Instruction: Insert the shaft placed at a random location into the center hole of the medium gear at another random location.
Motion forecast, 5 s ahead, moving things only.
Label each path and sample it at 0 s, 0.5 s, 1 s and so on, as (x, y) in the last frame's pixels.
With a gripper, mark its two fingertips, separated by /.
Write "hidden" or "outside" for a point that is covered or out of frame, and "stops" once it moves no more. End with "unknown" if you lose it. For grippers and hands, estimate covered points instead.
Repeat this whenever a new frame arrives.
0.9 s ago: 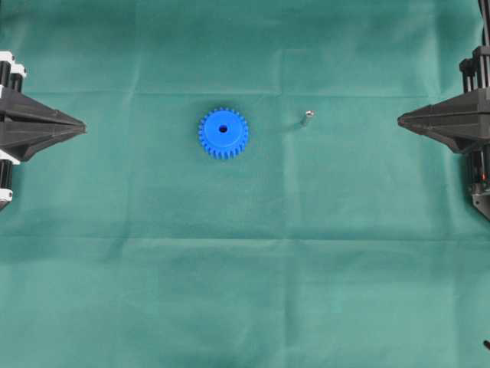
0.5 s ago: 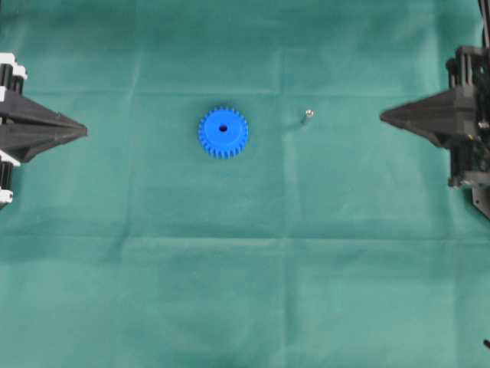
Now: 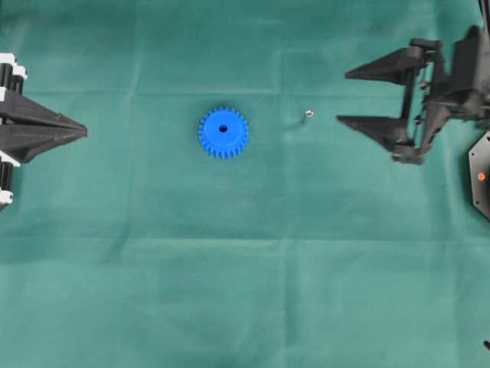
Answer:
small metal shaft: (308, 117) (308, 117) (308, 117) (308, 116) (308, 116) (310, 105) (302, 101) (264, 105) (232, 110) (224, 114) (224, 117)
right gripper: (345, 75)/(337, 118) (320, 85)/(310, 122) (312, 90)/(302, 125) (308, 101)/(303, 118) (306, 106)/(303, 116) (308, 95)/(305, 104) (301, 91)/(298, 100) (261, 94)/(258, 104) (228, 99)/(226, 110) (219, 103)/(218, 114) (219, 108)/(217, 118)

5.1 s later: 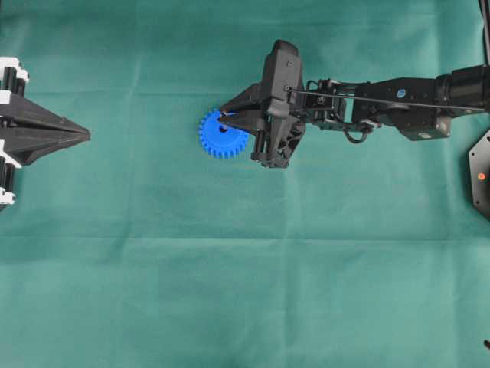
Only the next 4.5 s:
small metal shaft: (224, 118) (223, 120) (221, 113) (220, 117) (219, 120) (219, 120) (220, 121) (222, 127) stops
right gripper: (219, 109)/(217, 119) (218, 110)/(216, 121) (216, 103)/(214, 114) (215, 107)/(214, 118) (214, 111)/(213, 121) (215, 111)/(213, 121) (215, 111)/(213, 122) (217, 119)/(215, 129) (219, 115)/(214, 136) (219, 107)/(212, 143)

